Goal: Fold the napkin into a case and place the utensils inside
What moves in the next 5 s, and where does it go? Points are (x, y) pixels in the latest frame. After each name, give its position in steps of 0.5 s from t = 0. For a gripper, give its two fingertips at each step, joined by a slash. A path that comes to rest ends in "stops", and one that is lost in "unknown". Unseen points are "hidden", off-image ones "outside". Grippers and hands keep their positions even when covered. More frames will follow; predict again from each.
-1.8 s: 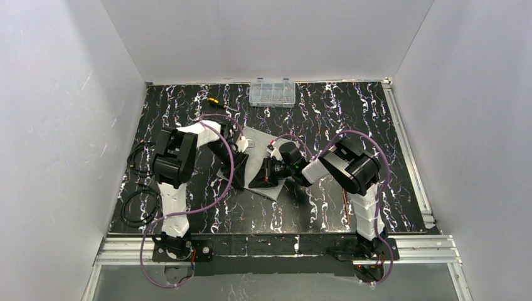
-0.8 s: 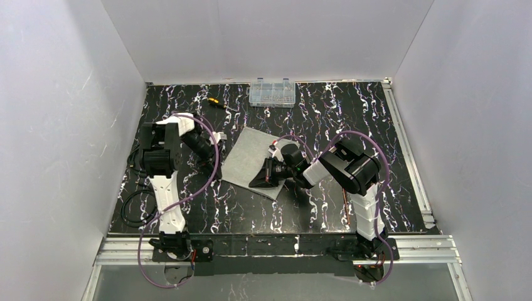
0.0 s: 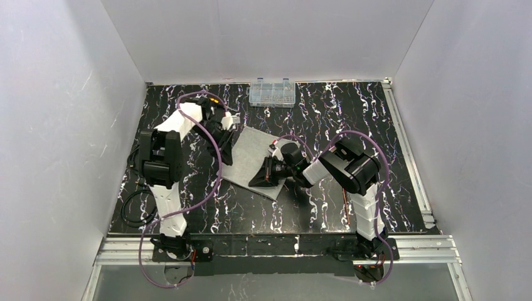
left gripper: (223, 163)/(230, 165) (221, 169)/(228, 171) (221, 168)/(229, 170) (224, 170)/(231, 172) (225, 171)/(231, 173) (225, 169)/(230, 171) (225, 169)/(229, 170) (223, 154)/(229, 156) (222, 124)/(230, 126) (228, 121)/(237, 123) (235, 128)/(245, 131)
right gripper: (248, 184)/(250, 187) (265, 169)/(267, 172) (277, 161)/(279, 164) (280, 160)/(283, 163) (283, 159)/(285, 162) (288, 153)/(290, 156) (294, 147)/(296, 151) (297, 136)/(301, 142) (281, 138)/(289, 143) (266, 152)/(275, 155) (263, 157)/(270, 161)

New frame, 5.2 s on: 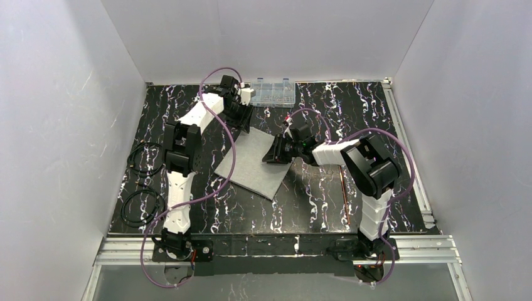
left gripper: (238, 131)/(248, 133) (237, 132)/(247, 134) (237, 133)/(246, 135) (238, 134)/(245, 135) (239, 132)/(244, 133) (240, 132)/(244, 133) (244, 131)/(247, 132) (249, 141)/(252, 142) (250, 155)/(253, 155) stops
right gripper: (262, 160)/(269, 163) (262, 161)/(267, 164) (261, 162)/(266, 165) (261, 162)/(265, 165) (261, 163)/(264, 166) (261, 163)/(264, 166) (260, 164)/(264, 166) (260, 153)/(266, 158) (263, 150)/(268, 157) (266, 152)/(269, 160) (264, 147)/(267, 155)

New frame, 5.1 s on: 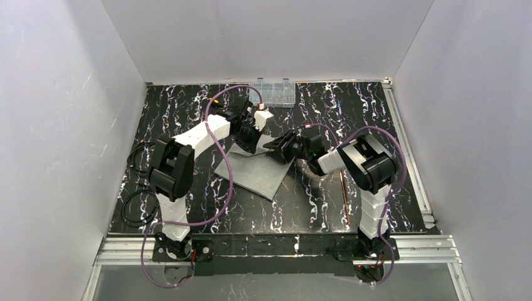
left gripper: (251, 152)/(254, 153) (251, 155)/(254, 155) (249, 155)/(254, 157) (248, 155)/(254, 158) (242, 155)/(249, 158) (235, 156)/(242, 159) (231, 160)/(237, 164) (226, 165)/(232, 168) (223, 168)/(229, 172) (223, 171)/(228, 174) (222, 174)/(226, 176)
right gripper: (263, 146)/(267, 154) (261, 148)/(266, 154) (262, 151)/(266, 155) (262, 153)/(265, 157) (265, 158)/(267, 160) (268, 165)/(270, 167) (270, 174)/(274, 176) (271, 182)/(277, 186) (273, 179)/(280, 184) (276, 167)/(282, 171) (278, 155)/(284, 159)

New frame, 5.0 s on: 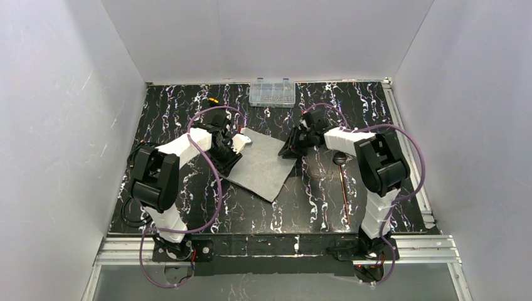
right gripper: (278, 154)/(284, 158) (291, 152)/(296, 156) (302, 150)/(308, 153) (294, 158)/(300, 161) (293, 157)/(297, 159) (293, 154)/(296, 156) (294, 151)/(298, 154) (296, 149)/(300, 152) (298, 143)/(301, 147) (292, 151)/(296, 154) (291, 147)/(296, 151)

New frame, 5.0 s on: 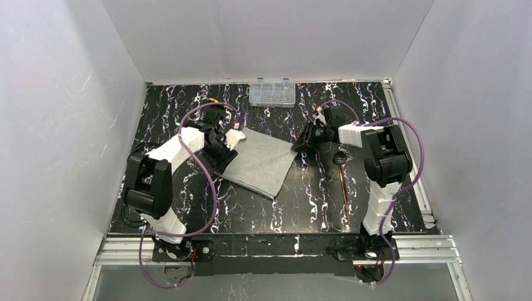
right gripper: (291, 148)/(295, 151) (281, 158)/(286, 162) (271, 169)/(276, 173) (272, 173)/(276, 175) (274, 171)/(278, 174) (272, 174)/(279, 179) (264, 181)/(278, 196) (259, 193)/(273, 205) (261, 187)/(277, 201) (263, 185)/(279, 201) (261, 197)/(273, 205)

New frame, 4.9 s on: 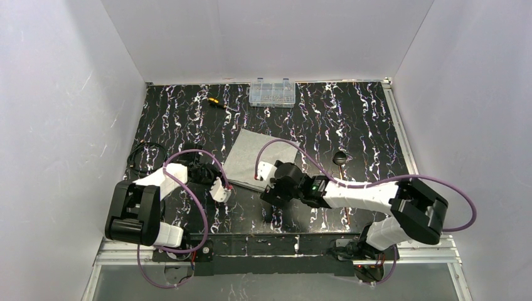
grey cloth napkin: (260, 161) (260, 161) (261, 161) (261, 160) (262, 160) (257, 174) (245, 201) (246, 186) (244, 168) (241, 185) (241, 210)
left gripper: (223, 178)/(225, 183) (223, 178)/(226, 182) (224, 177)/(226, 181) (225, 177)/(226, 180) (226, 174)/(228, 177) (221, 179)/(223, 181) (210, 186)/(211, 188) (208, 165)/(209, 168) (211, 142)/(212, 145) (200, 163)/(201, 166) (197, 177)/(198, 180)
right gripper: (261, 196)/(274, 205) (262, 197)/(271, 203) (262, 197)/(269, 202) (263, 196)/(268, 200) (266, 195)/(269, 198) (266, 198)/(269, 201) (267, 204)/(271, 208) (277, 167)/(279, 169) (274, 156)/(277, 158) (272, 174)/(275, 177) (274, 180)/(276, 182)

